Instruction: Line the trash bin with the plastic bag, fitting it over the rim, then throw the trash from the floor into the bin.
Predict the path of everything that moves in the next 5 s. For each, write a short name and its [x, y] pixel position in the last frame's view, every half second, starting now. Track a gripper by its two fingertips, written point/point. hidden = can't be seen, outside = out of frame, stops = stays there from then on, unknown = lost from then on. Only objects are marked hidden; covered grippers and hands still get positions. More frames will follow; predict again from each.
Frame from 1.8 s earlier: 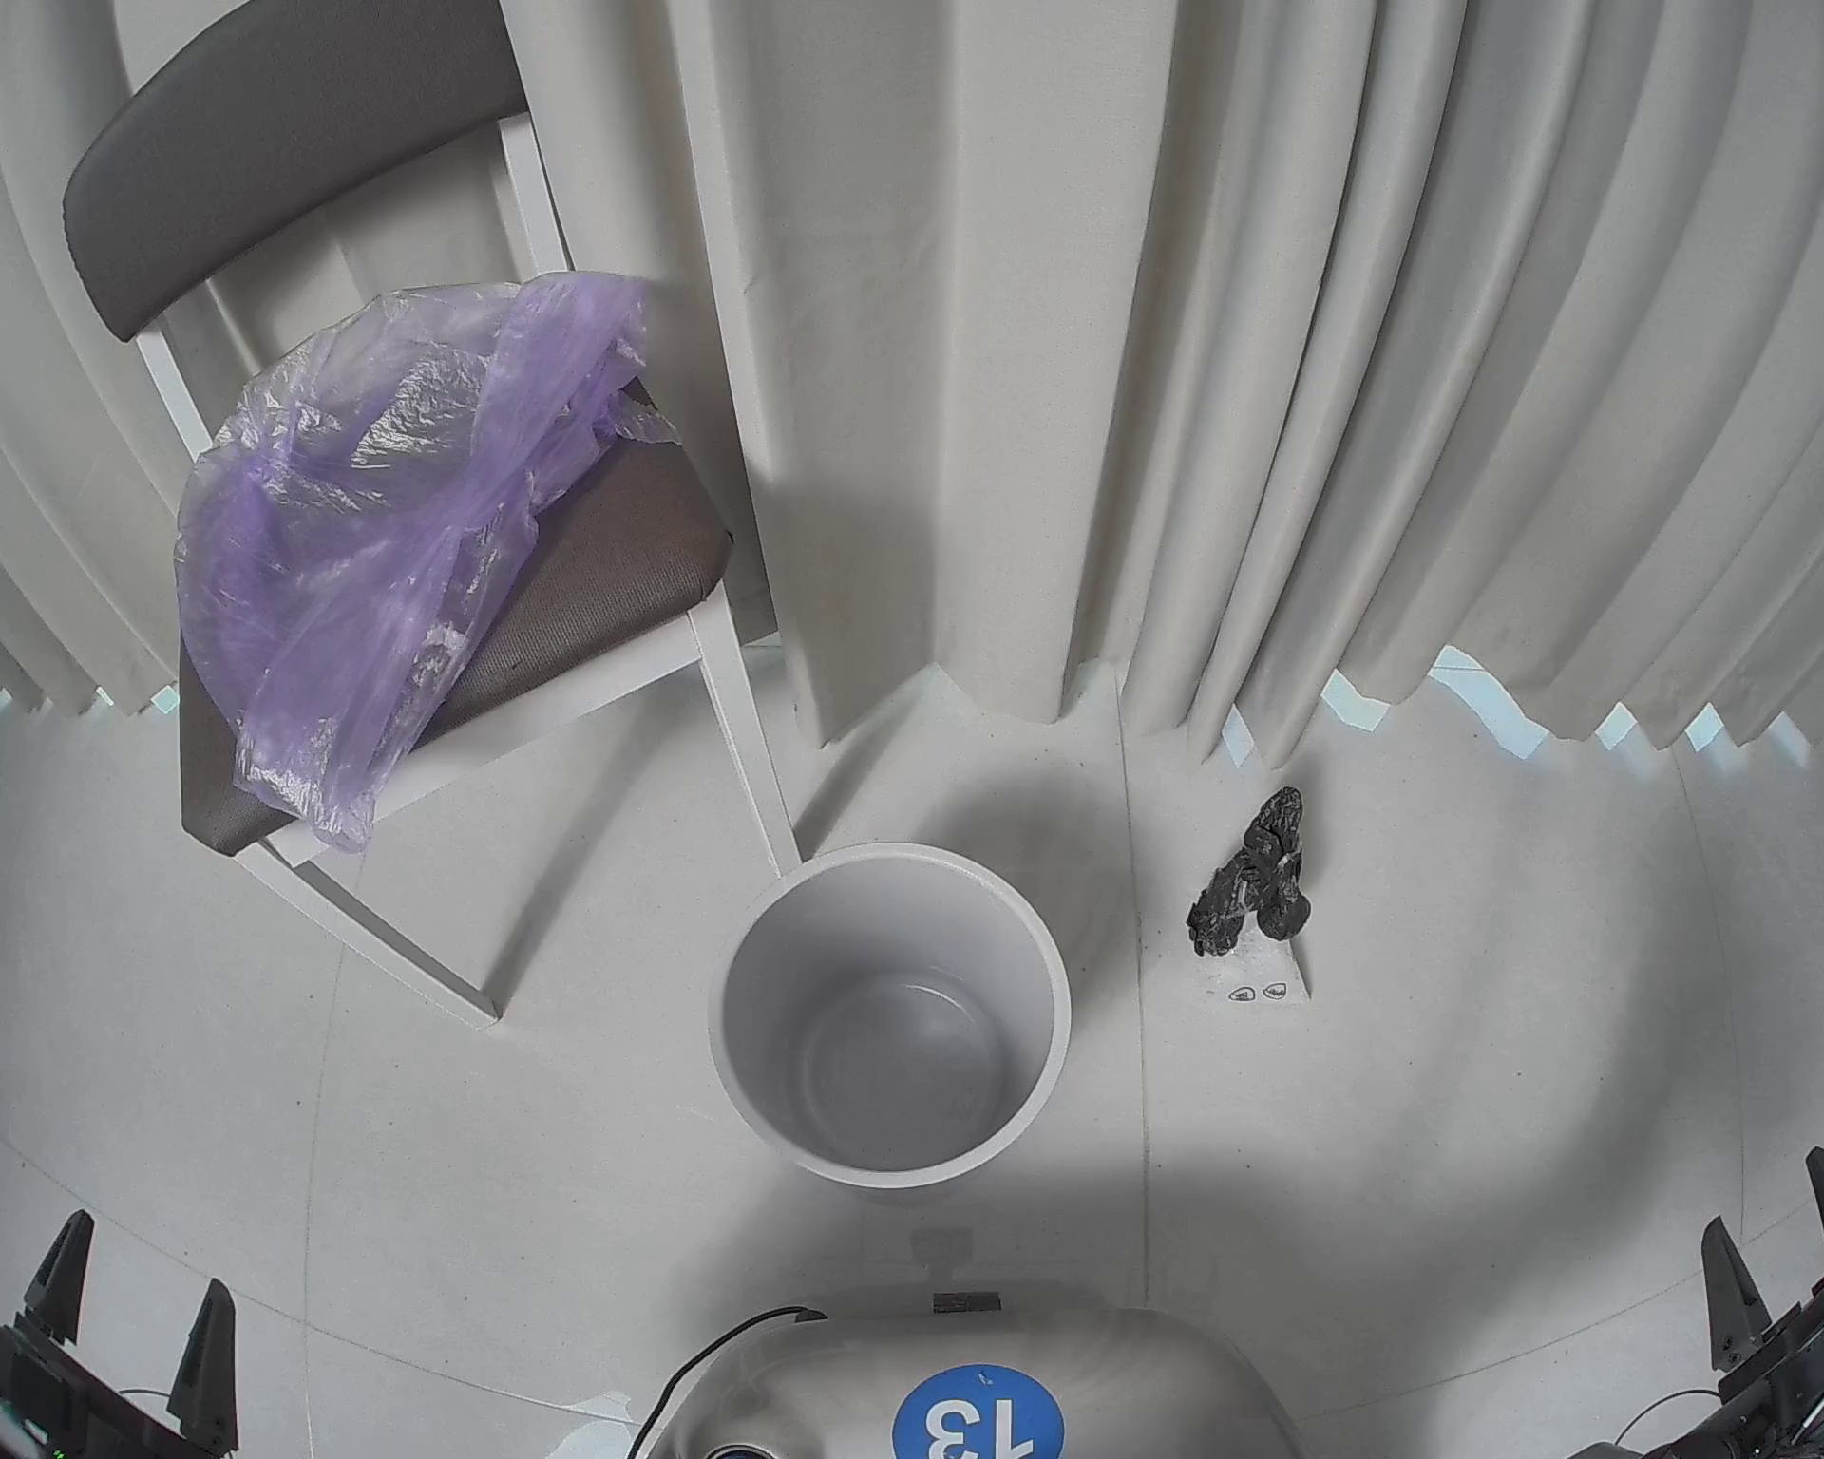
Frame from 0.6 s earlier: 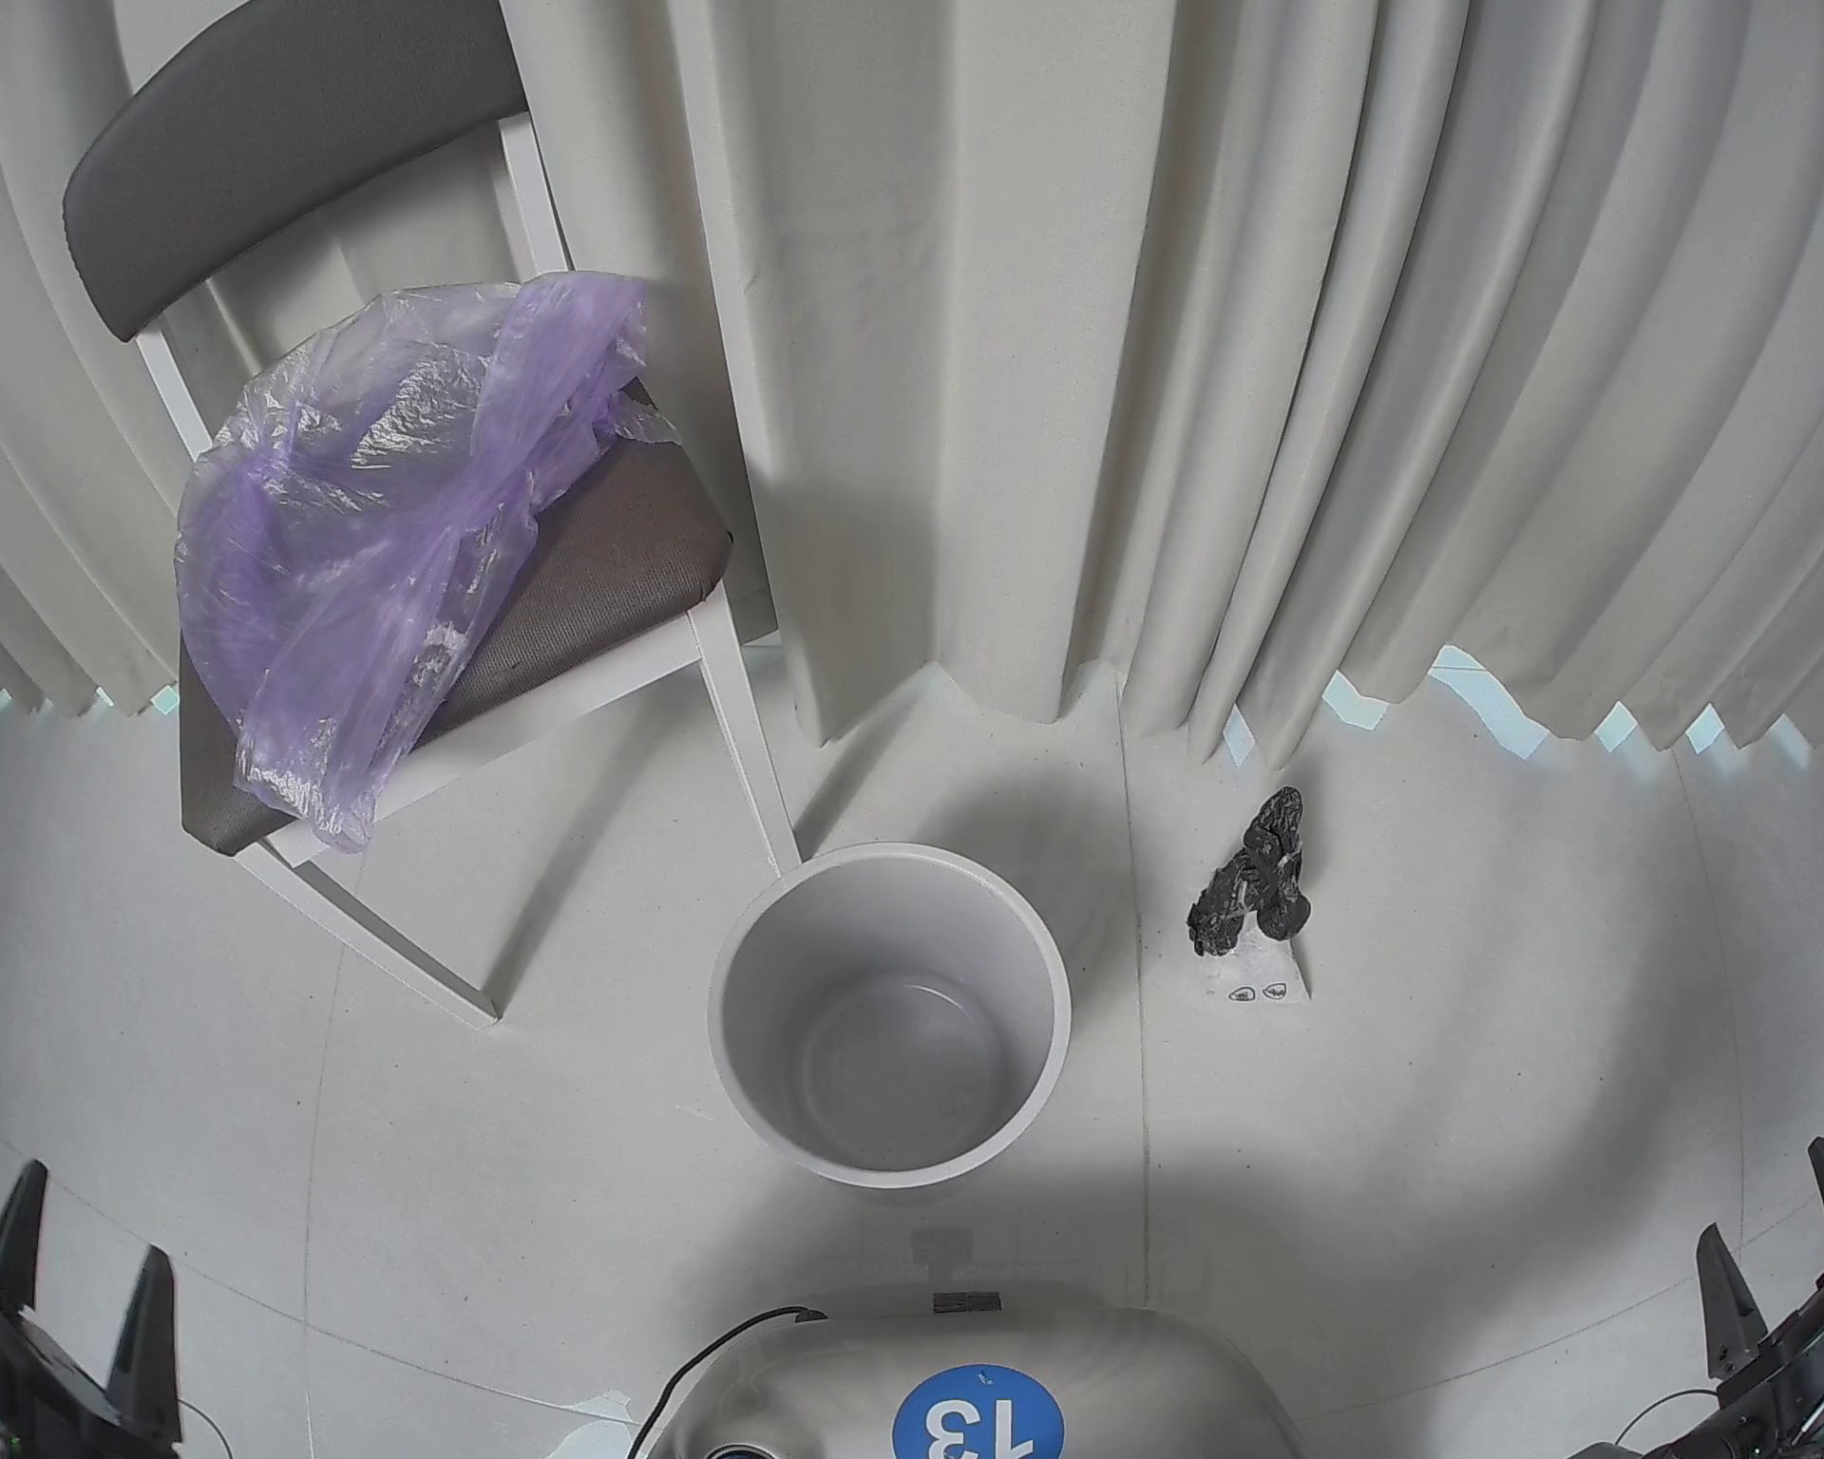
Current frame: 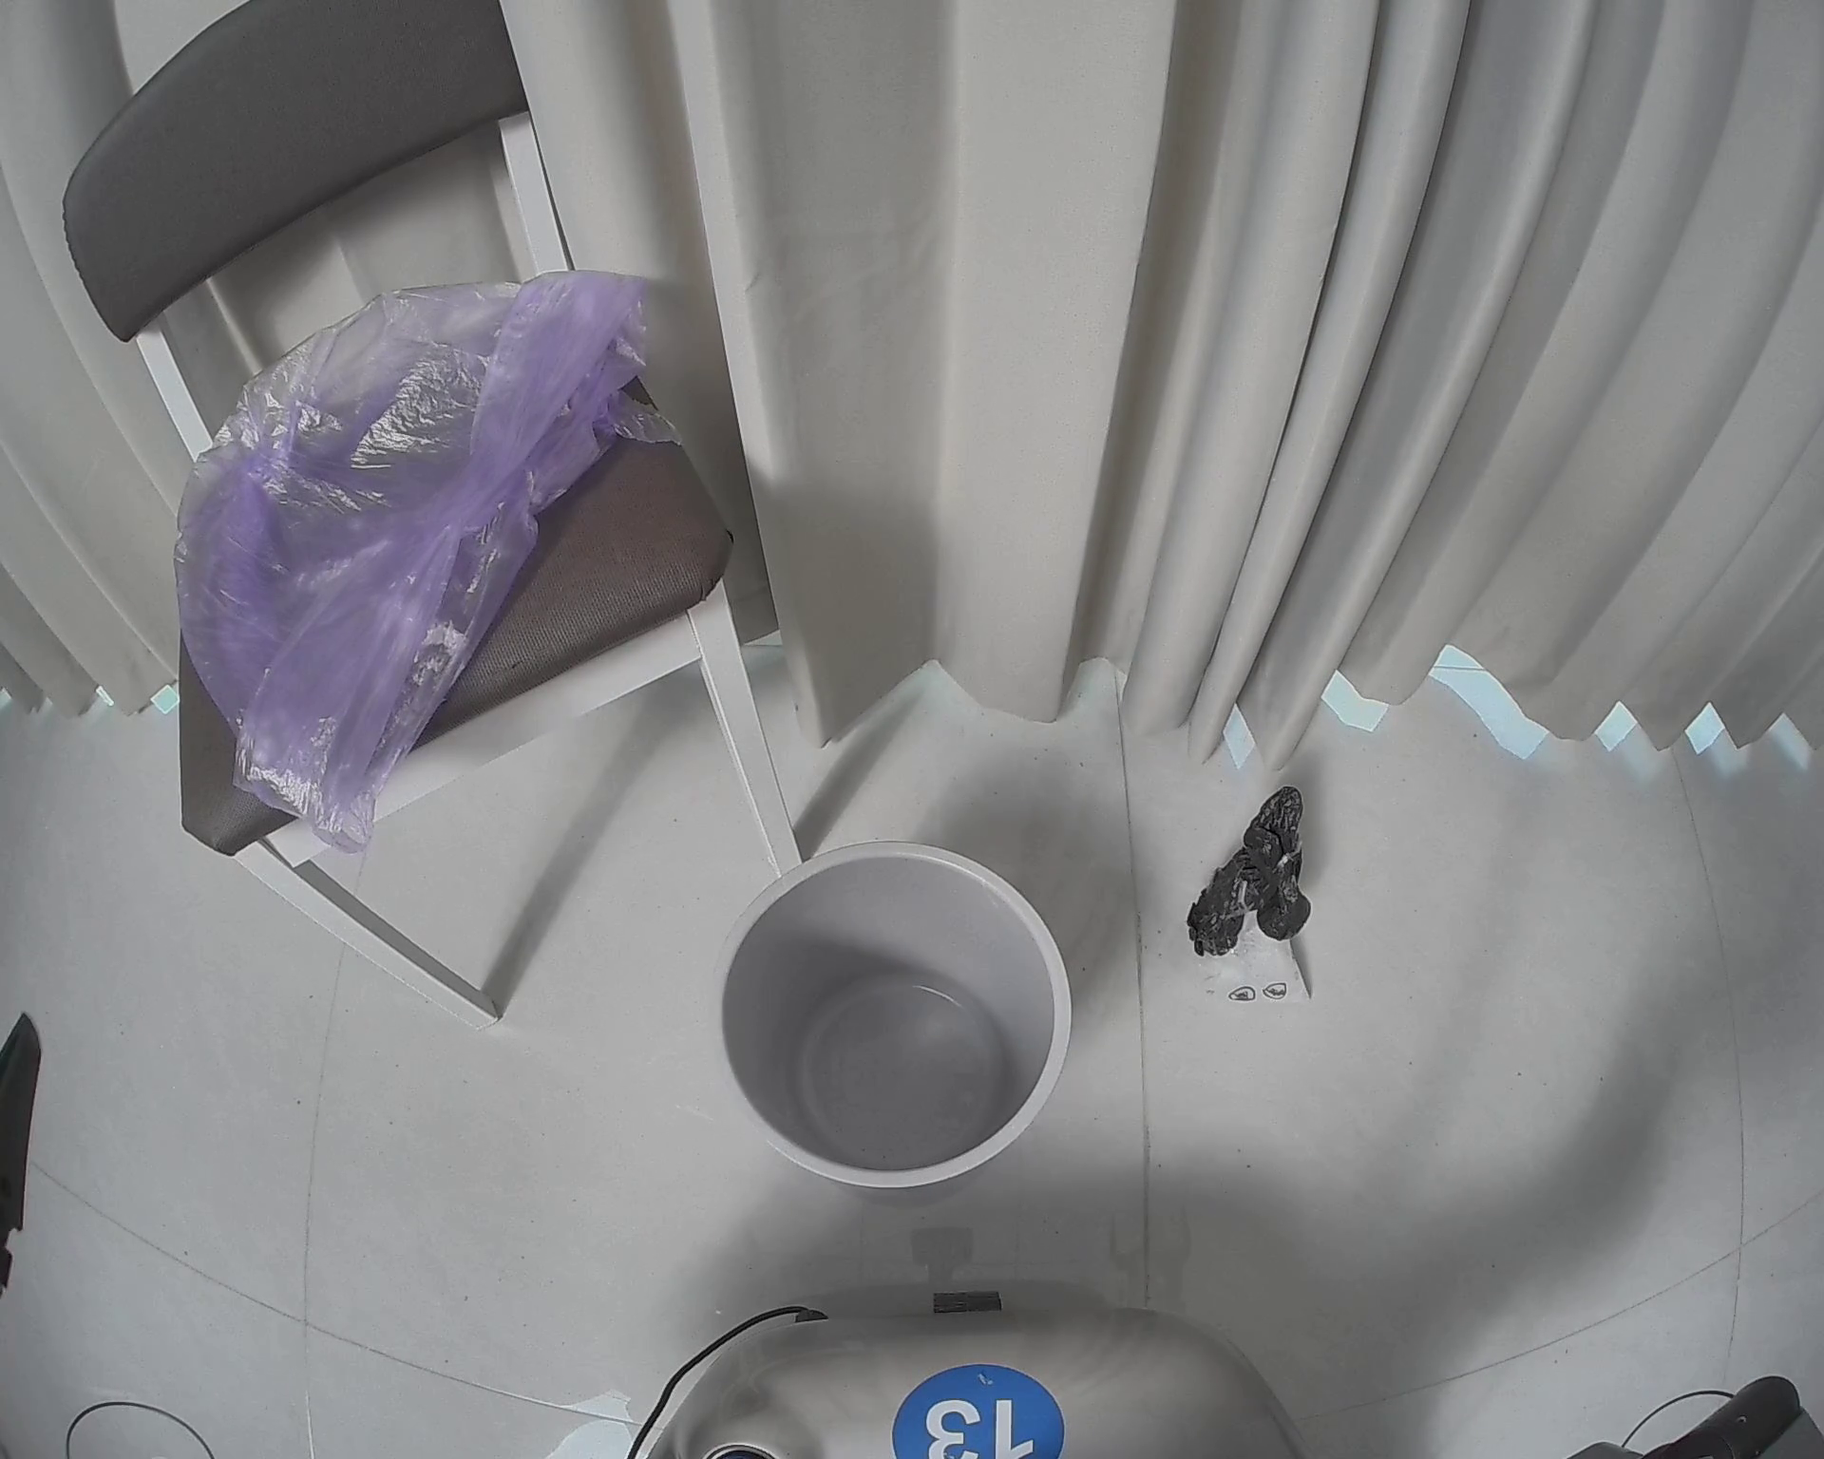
purple plastic bag: [393, 519] [393, 519] [393, 519] [393, 519] [385, 517] [379, 516] [379, 516] [370, 510] [379, 490] [375, 427] [375, 409]
robot's left gripper: outside/[55, 1022] [114, 810]/[255, 940] [235, 711]/[367, 845] [241, 683]/[358, 827] [198, 625]/[289, 781] [185, 638]/[270, 792] [197, 683]/[256, 784] [194, 734]/[199, 742] [104, 567]/[111, 573] [106, 307]/[114, 309] [156, 228]/[165, 227]
robot's right gripper: outside [1788, 800]/outside [1754, 824]/outside [1739, 829]/outside [1724, 842]/[1813, 794] [1705, 853]/[1796, 801] [1700, 858]/[1791, 806] [1686, 849]/[1772, 801] [1628, 672]/[1720, 698] [1493, 779]/[1598, 762] [1370, 750]/[1496, 736]

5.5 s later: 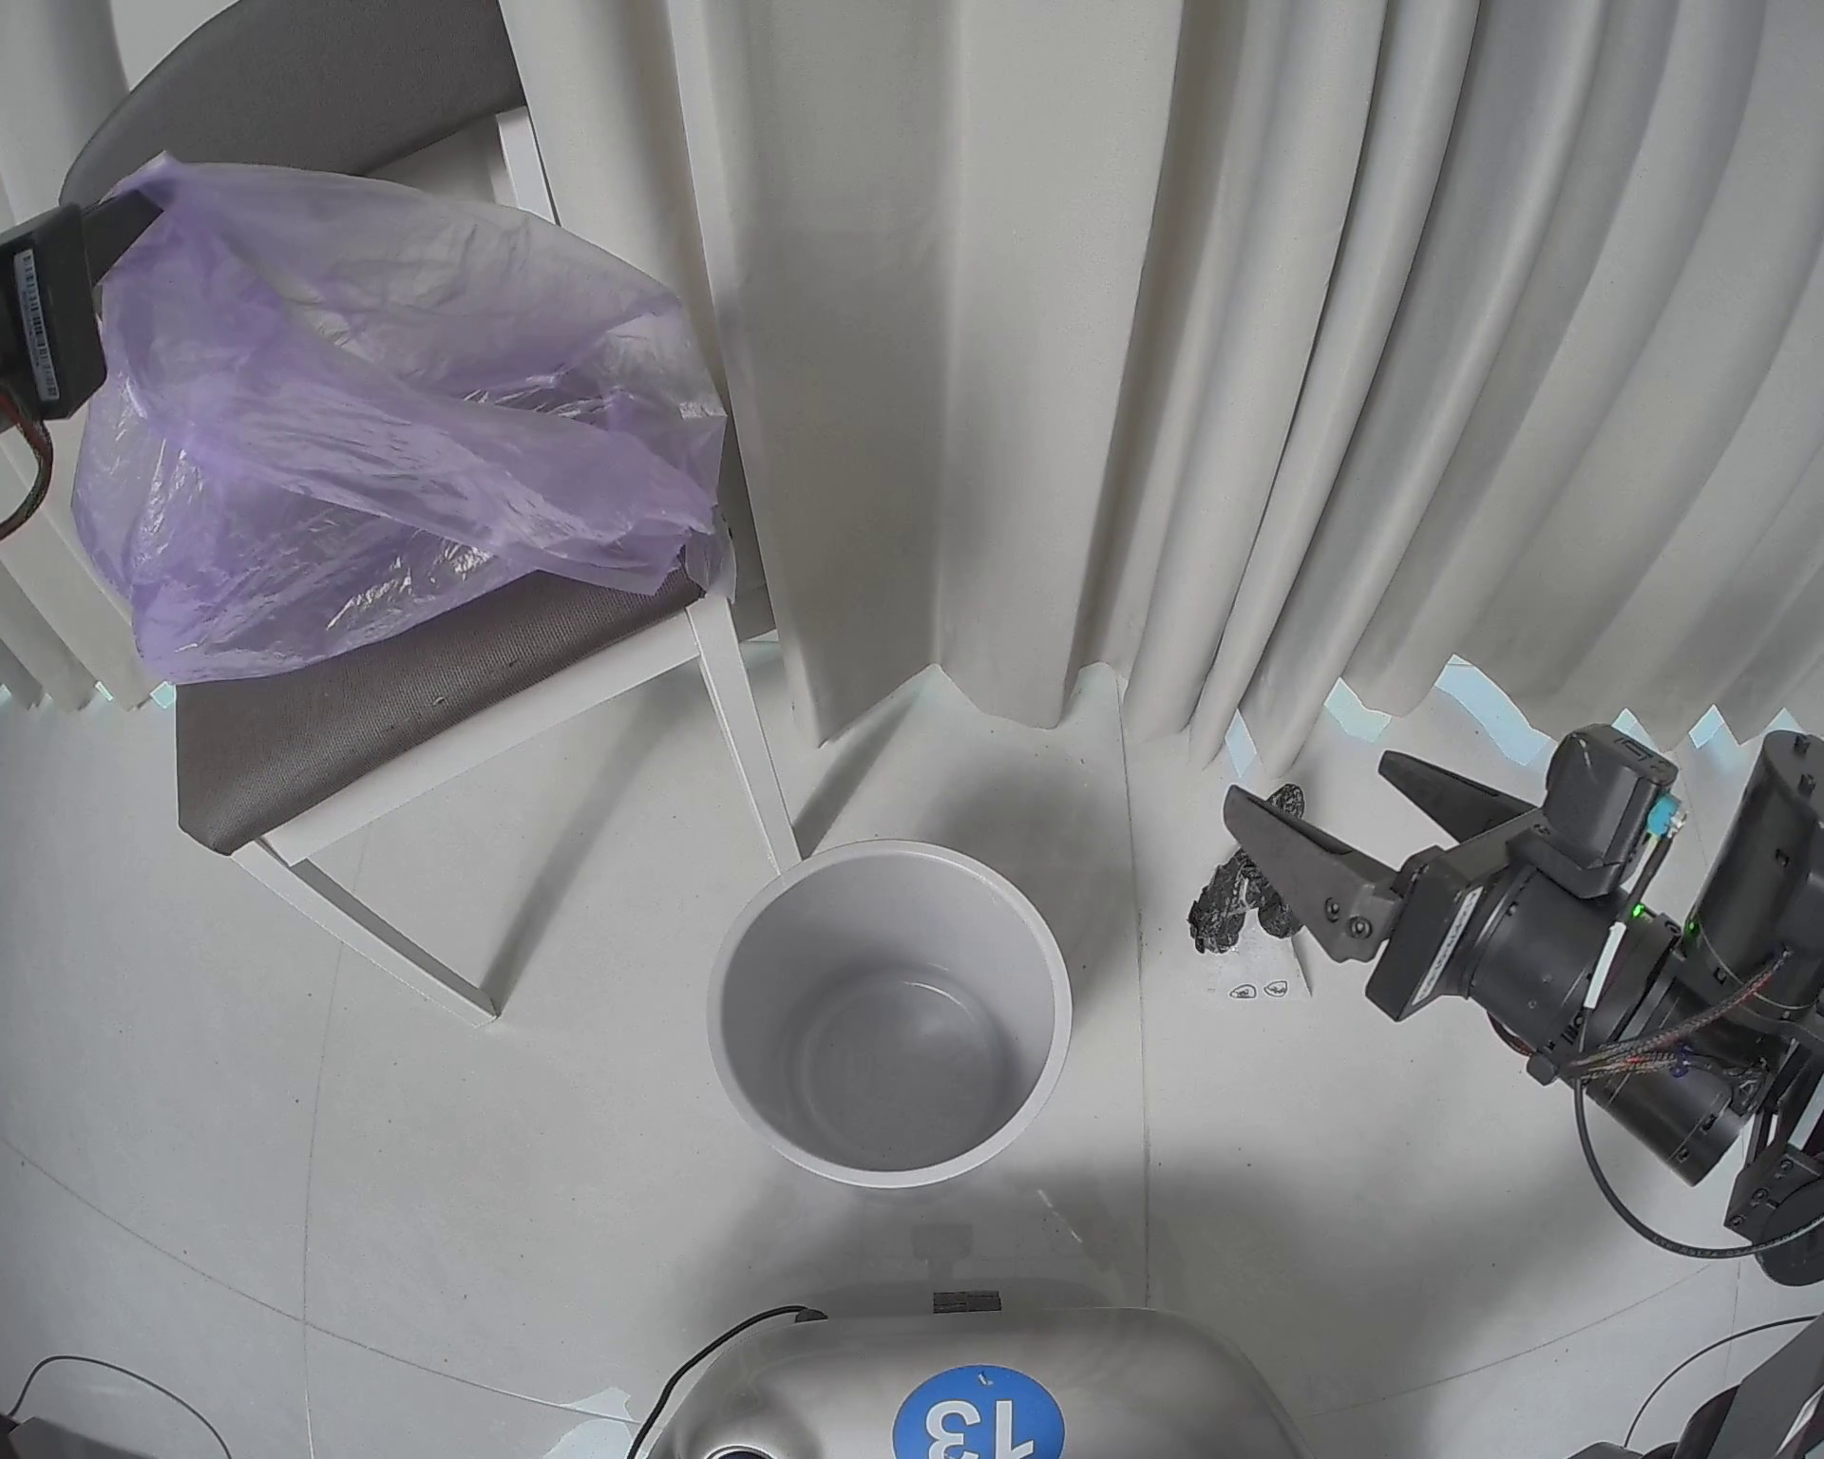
purple plastic bag: [379, 422] [431, 446] [491, 483] [567, 577] [579, 652] [580, 648] [585, 642] [590, 636] [604, 642] [656, 700] [792, 889]
robot's left gripper: [187, 183]/[196, 181] [282, 228]/[291, 228] [291, 90]/[300, 87] [266, 102]/[273, 99] [280, 52]/[287, 48] [328, 51]/[336, 48] [331, 55]/[340, 52] [331, 56]/[340, 53] [339, 75]/[347, 72] [319, 261]/[328, 261] [327, 665]/[336, 669]
robot's right gripper: [1233, 805]/[1380, 773] [1145, 872]/[1294, 834] [1052, 819]/[1210, 799] [1057, 798]/[1209, 785] [976, 943]/[1129, 910] [958, 1015]/[1105, 980] [937, 986]/[1086, 954] [925, 988]/[1076, 954] [977, 940]/[984, 938] [1030, 953]/[1037, 951] [1194, 977]/[1201, 975]

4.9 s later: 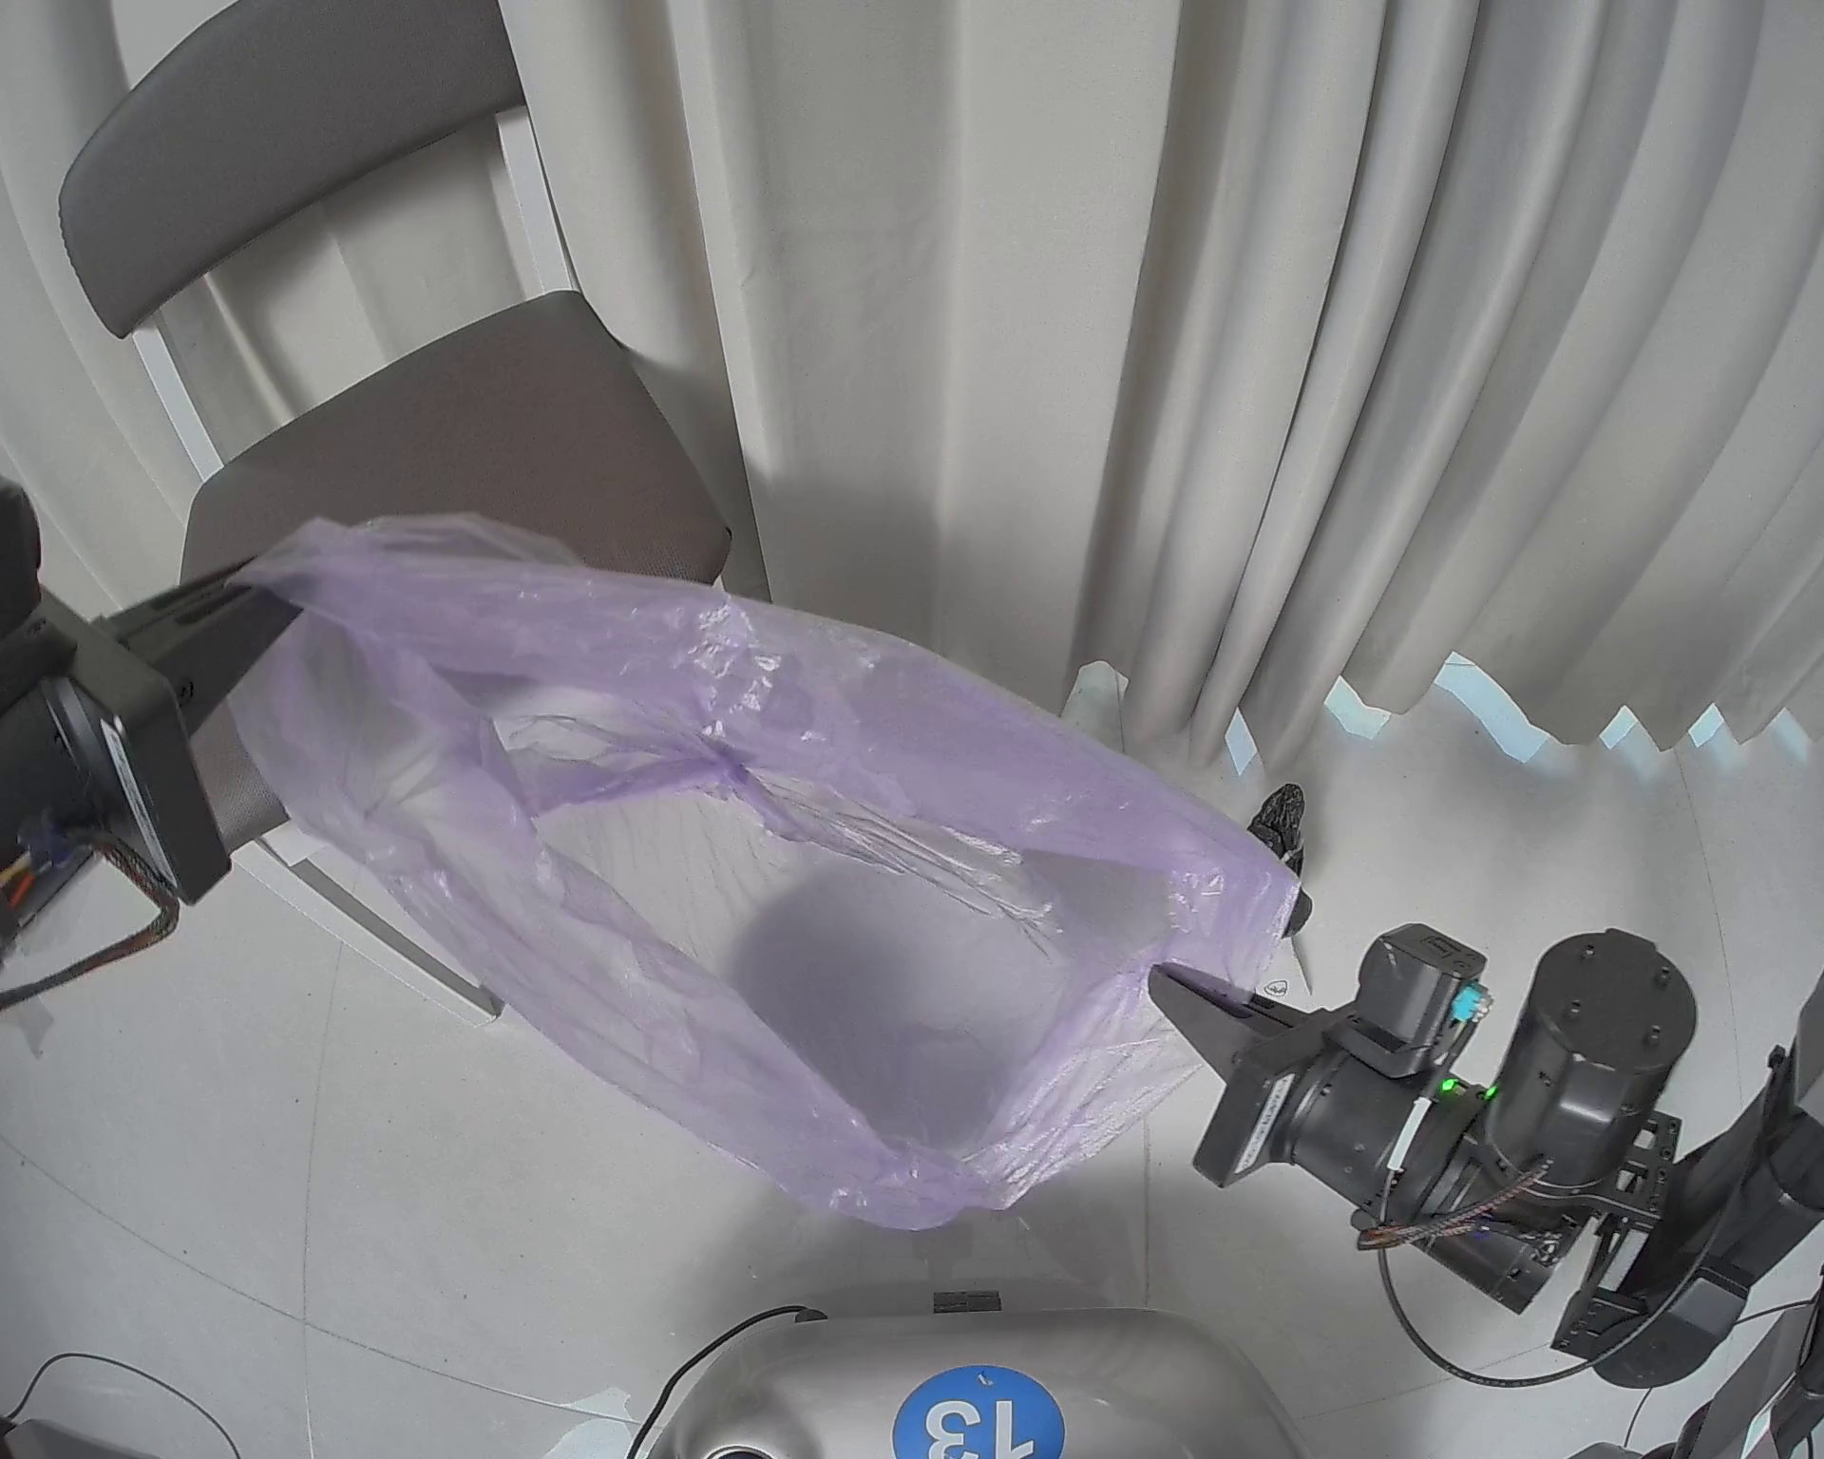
purple plastic bag: [770, 855] [849, 967] [884, 1068] [916, 1100] [949, 1114] [935, 1126] [912, 1114] [923, 1060] [955, 1034] [989, 1049] [1006, 1038]
robot's left gripper: [313, 609]/[322, 613] [323, 776]/[332, 782] [357, 884]/[364, 892] [457, 897]/[464, 902] [555, 977]/[563, 982] [622, 985]/[630, 989] [658, 910]/[666, 912] [690, 832]/[697, 832] [739, 805]/[746, 804] [817, 834]/[823, 832] [913, 816]/[919, 813]
robot's right gripper: [1170, 981]/[1177, 979] [1292, 914]/[1299, 913] [1324, 921]/[1331, 917] [1328, 932]/[1334, 926] [1296, 1014]/[1302, 1009] [1195, 1057]/[1201, 1054] [1126, 1028]/[1132, 1026] [1139, 1033]/[1145, 1033] [1198, 1000]/[1203, 1000] [1223, 986]/[1228, 986] [1218, 990]/[1223, 989]

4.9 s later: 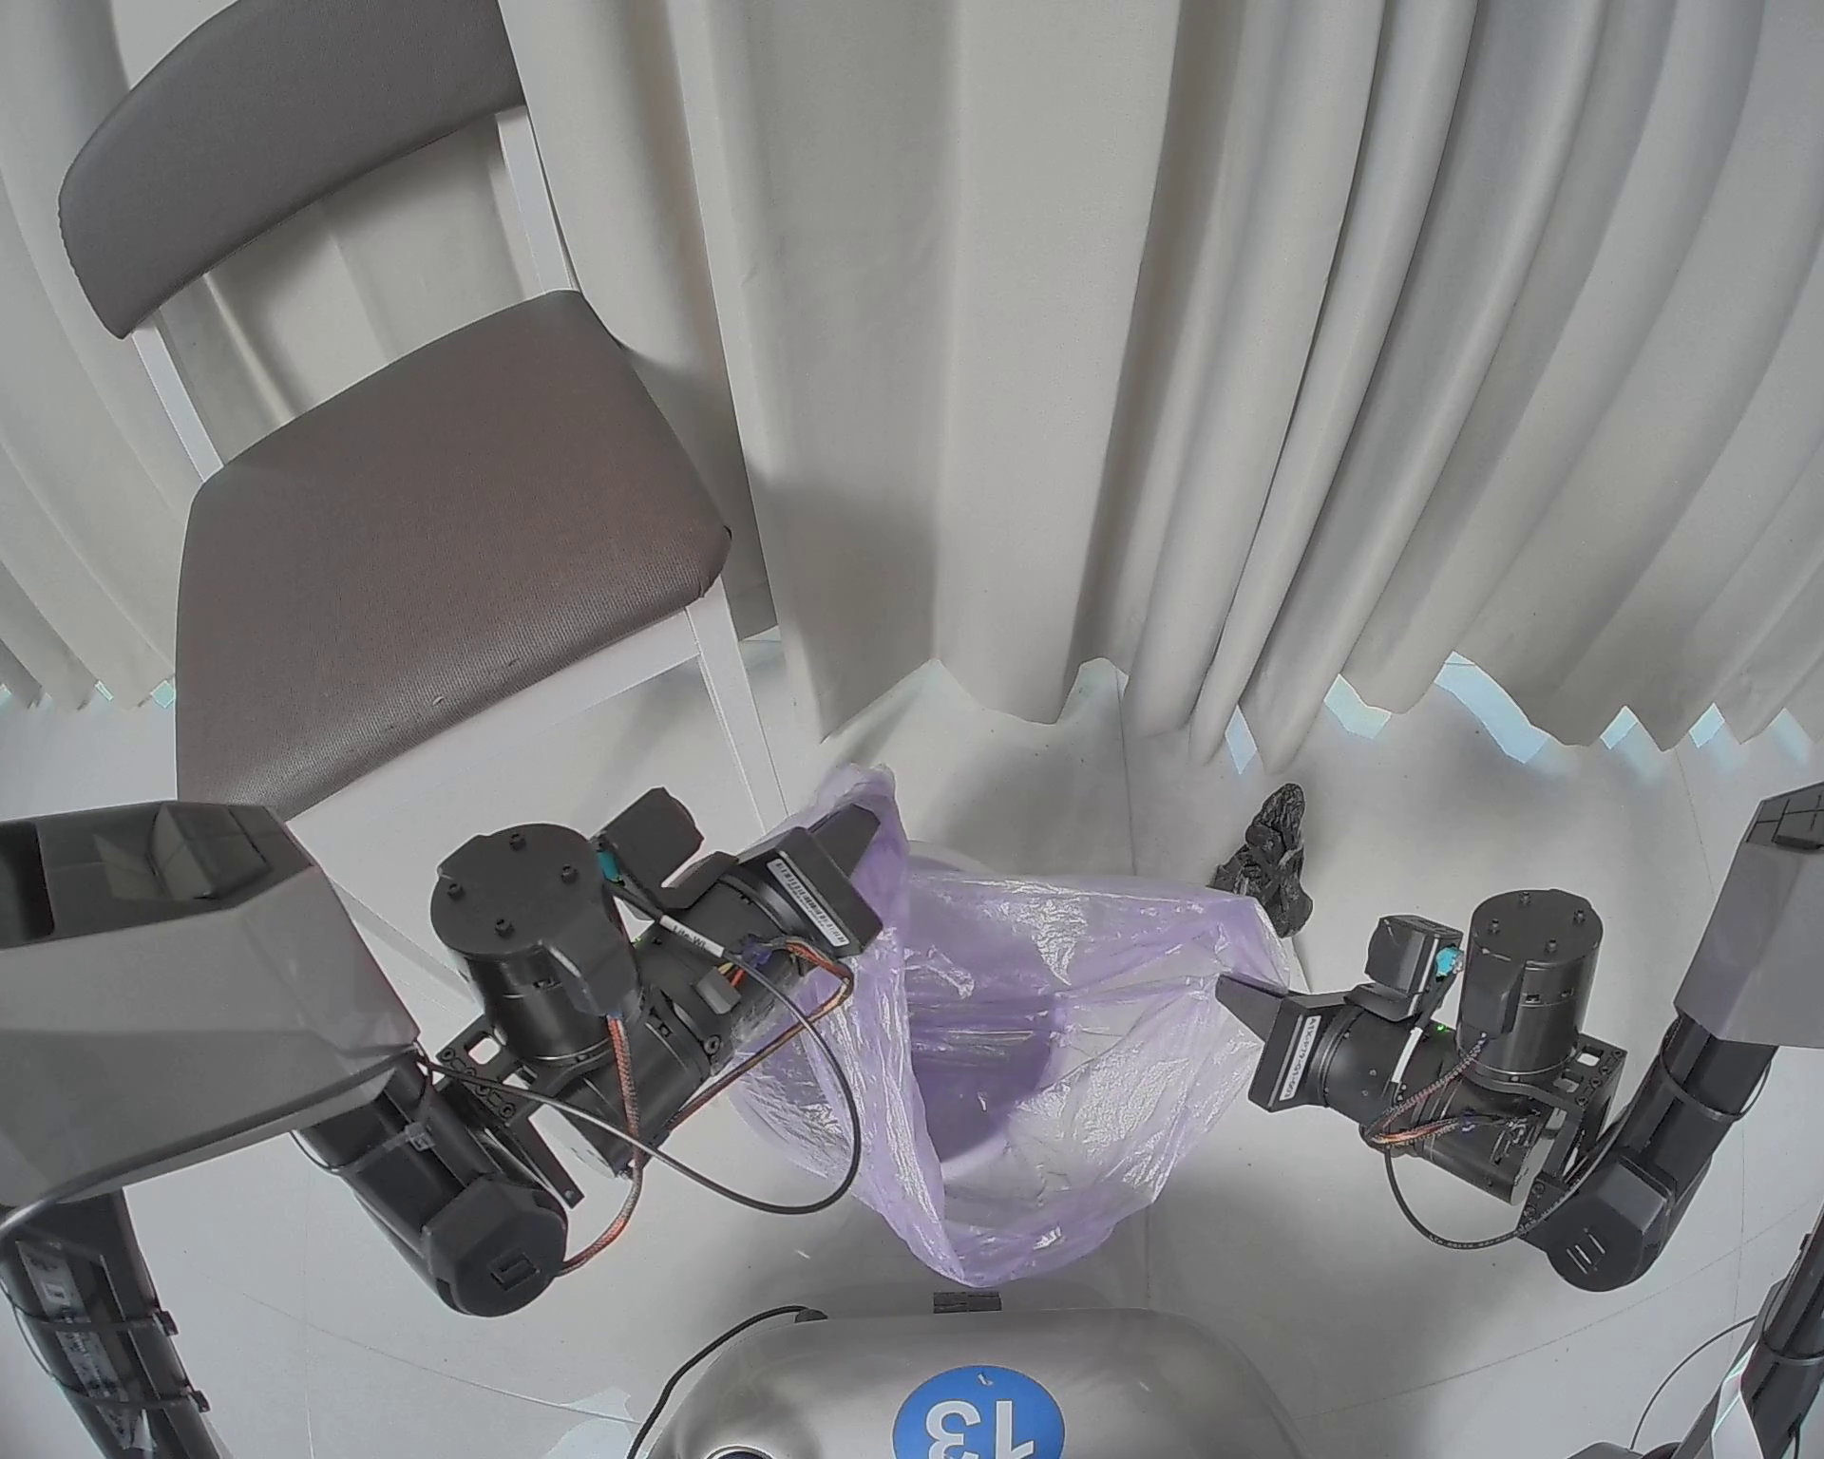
purple plastic bag: [1006, 1034] [1006, 1052] [989, 1054] [971, 1067] [952, 1079] [938, 1079] [938, 1032] [1020, 1037] [1008, 1061] [972, 1063] [933, 1031]
robot's left gripper: [891, 810]/[897, 807] [921, 854]/[927, 851] [854, 865]/[859, 862] [822, 865]/[828, 863] [797, 925]/[803, 925] [772, 920]/[778, 920] [810, 817]/[815, 817] [908, 792]/[914, 790] [946, 848]/[951, 846] [888, 860]/[892, 858] [766, 881]/[770, 879]
robot's right gripper: [1220, 988]/[1225, 988] [1206, 998]/[1211, 998] [1199, 1002]/[1205, 1001] [1191, 1000]/[1197, 999] [1163, 1006]/[1169, 1005] [1091, 1015]/[1097, 1014] [1098, 958]/[1104, 956] [1227, 1014]/[1233, 1011] [1169, 1017]/[1176, 1014] [1126, 1020]/[1133, 1016] [1022, 957]/[1029, 955]

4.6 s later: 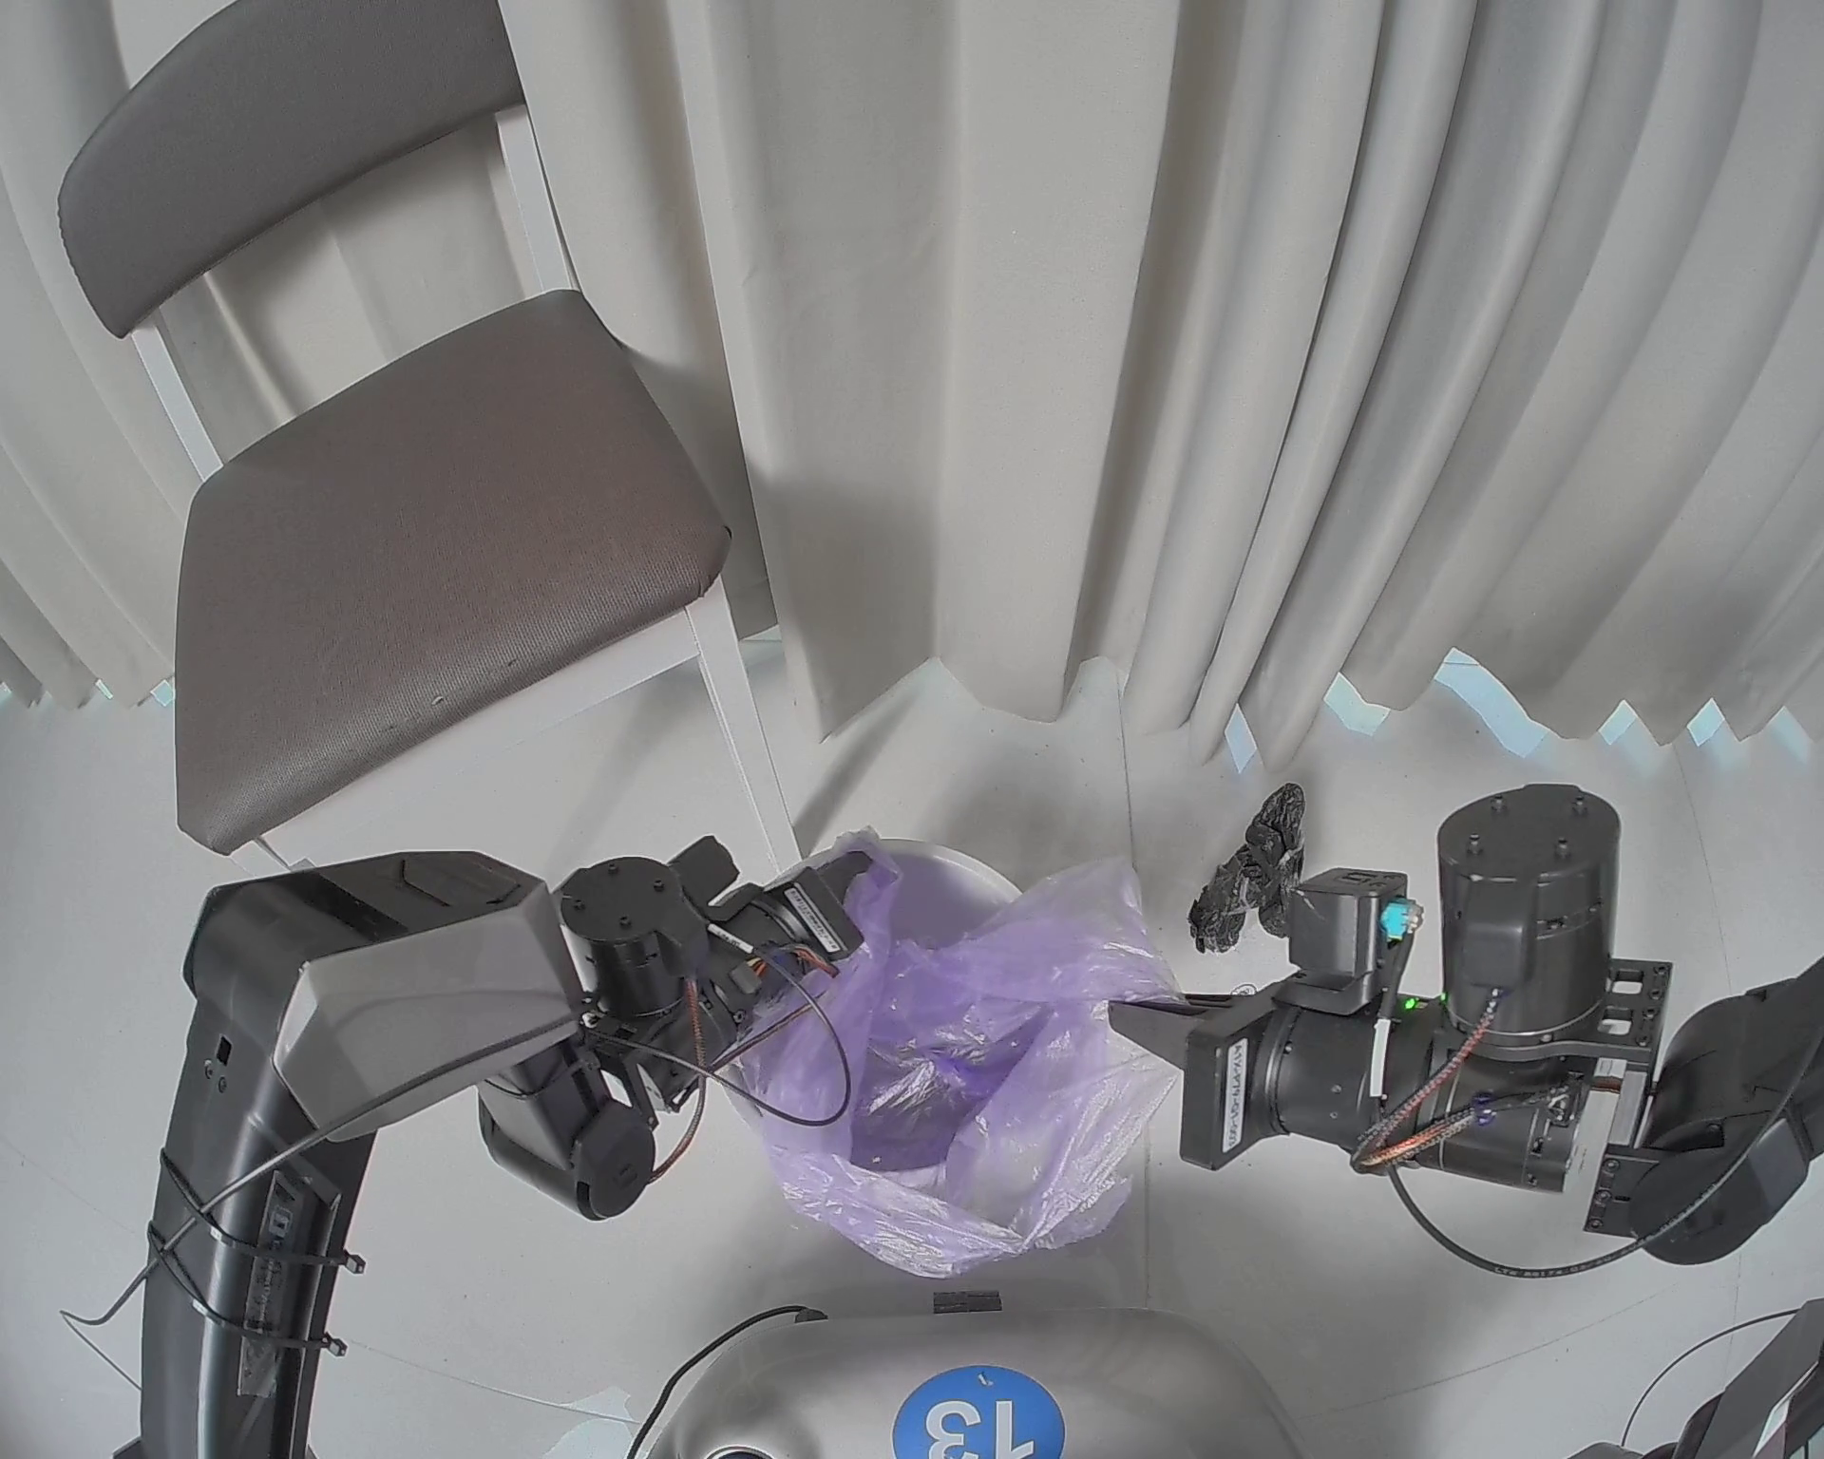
purple plastic bag: [963, 1063] [926, 1023] [888, 983] [893, 1003] [905, 1037] [898, 1061] [891, 1086] [892, 1098] [890, 1088] stops
robot's left gripper: [858, 861]/[862, 859] [756, 879]/[760, 877] [740, 841]/[744, 839] [769, 865]/[773, 863] [781, 882]/[786, 880] [726, 818]/[731, 816] [702, 894]/[708, 895] [688, 949]/[693, 951] [681, 968]/[687, 971] [686, 950]/[692, 952] [683, 927]/[689, 929]
robot's right gripper: [1109, 1009]/[1116, 1006] [1006, 933]/[1013, 931] [972, 825]/[979, 824] [1014, 869]/[1021, 868] [1068, 929]/[1074, 927] [1081, 1061]/[1087, 1057] [1077, 1091]/[1083, 1088] [1098, 1087]/[1103, 1083] [1096, 1046]/[1101, 1042] [1107, 1058]/[1121, 1048] [1093, 1100]/[1199, 1007]

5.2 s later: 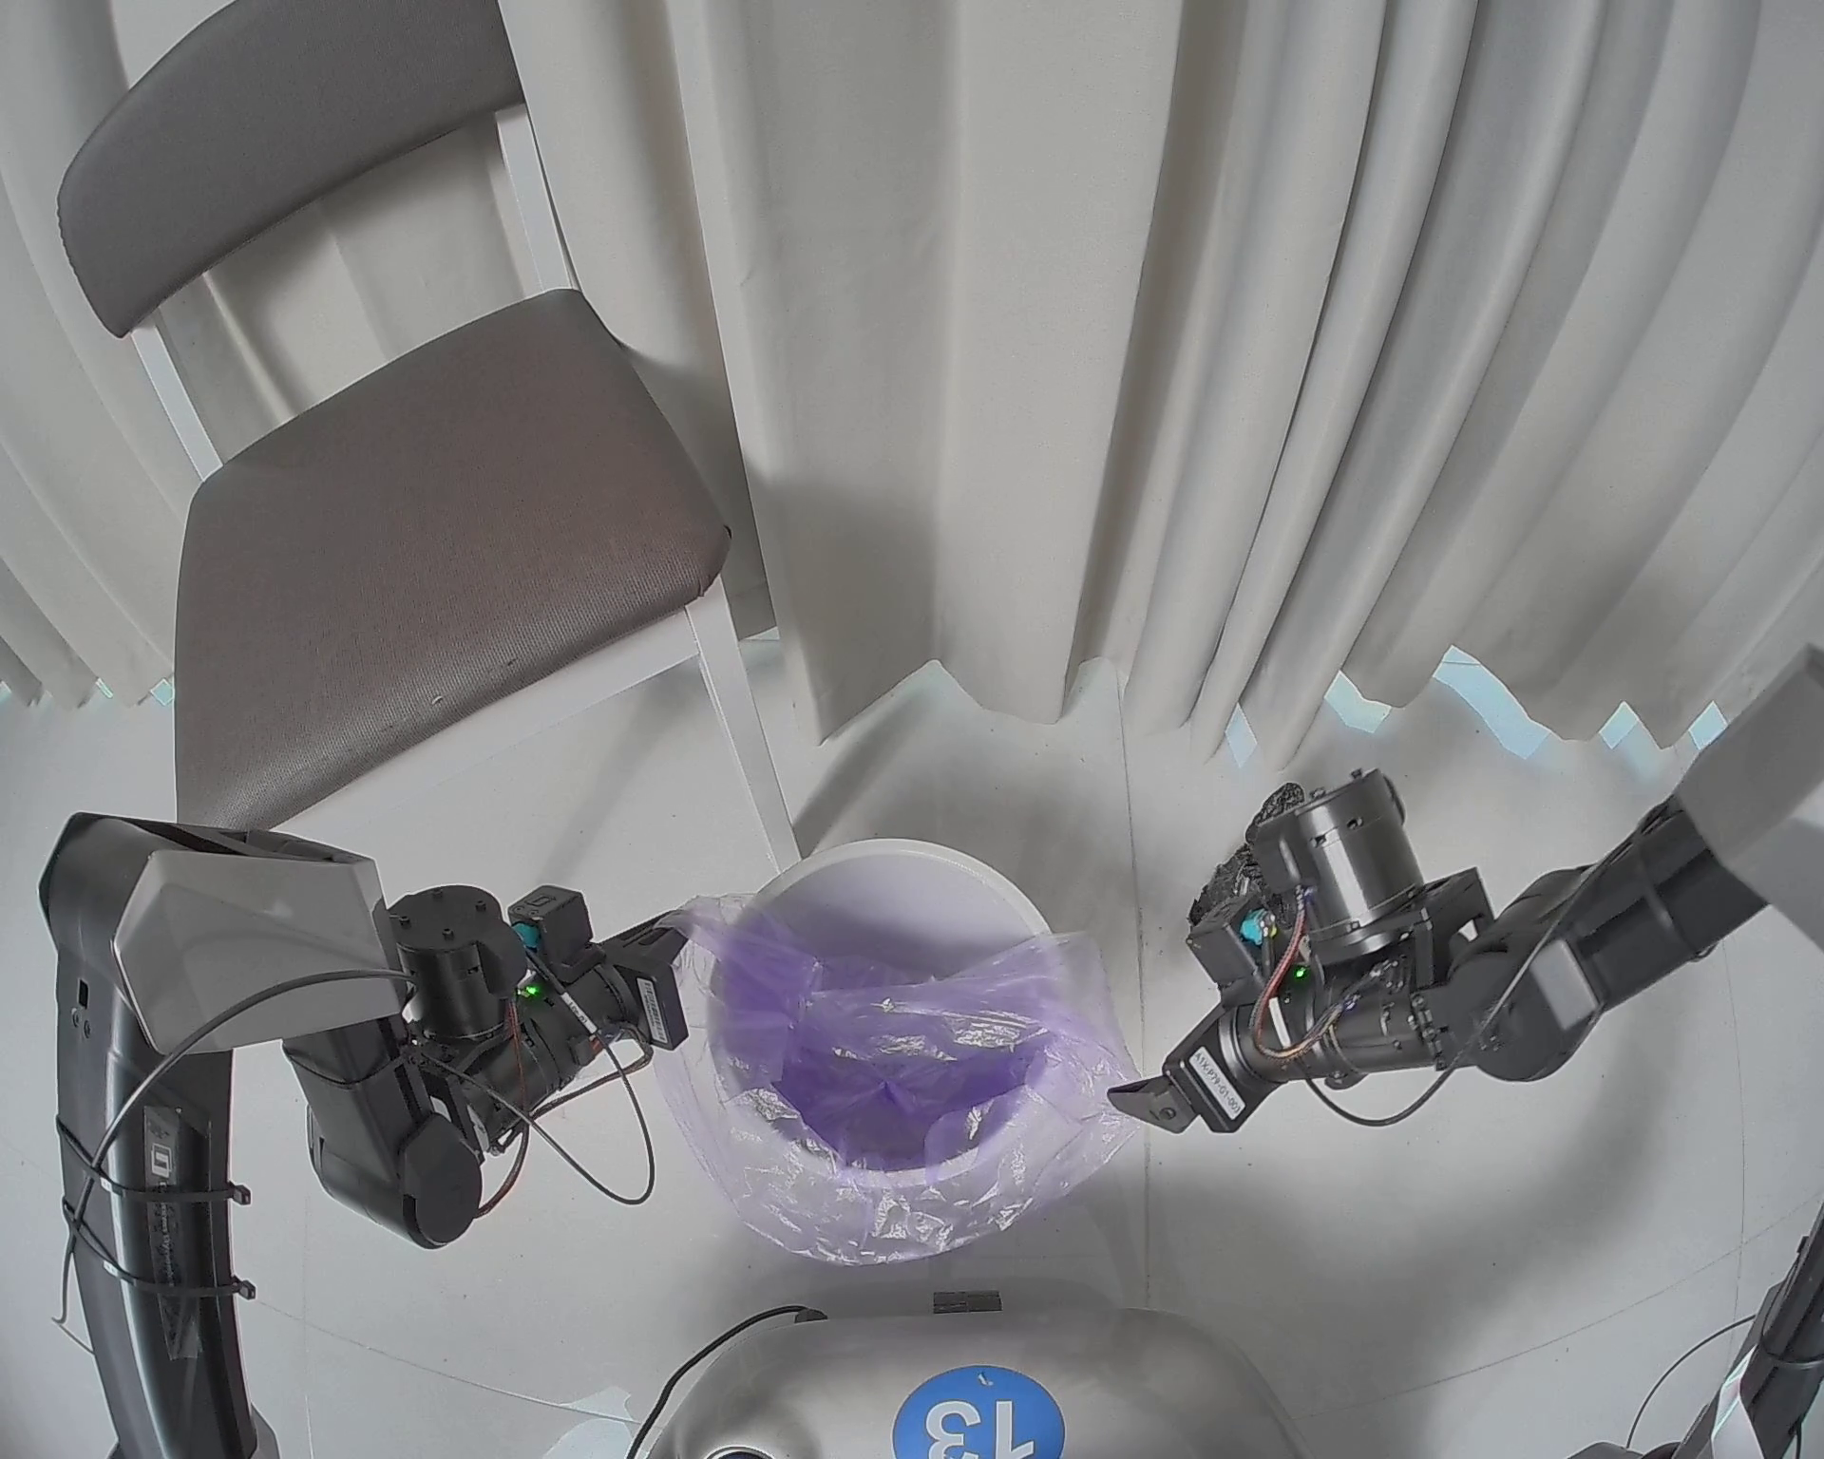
purple plastic bag: [892, 1083] [896, 1083] [893, 1083] [888, 1084] [887, 1085] [888, 1081] [887, 1067] [885, 1046] [883, 1024] [881, 1001] [874, 994]
robot's left gripper: [687, 927]/[693, 929] [680, 949]/[695, 953] [586, 925]/[696, 955] [560, 931]/[668, 976] [560, 932]/[668, 977] [559, 931]/[667, 976] [556, 925]/[665, 969] [518, 895]/[626, 934] [490, 877]/[595, 912] [486, 870]/[590, 901] [508, 854]/[613, 879]
robot's right gripper: [1121, 1081]/[1227, 975] [980, 977]/[1090, 850] [884, 1078]/[947, 925] [877, 1101]/[931, 960] [898, 1080]/[948, 960] [926, 1027]/[929, 1020] [913, 943]/[917, 938] [944, 817]/[949, 813] [1013, 761]/[1018, 758] [988, 720]/[994, 718] [929, 725]/[1014, 694]

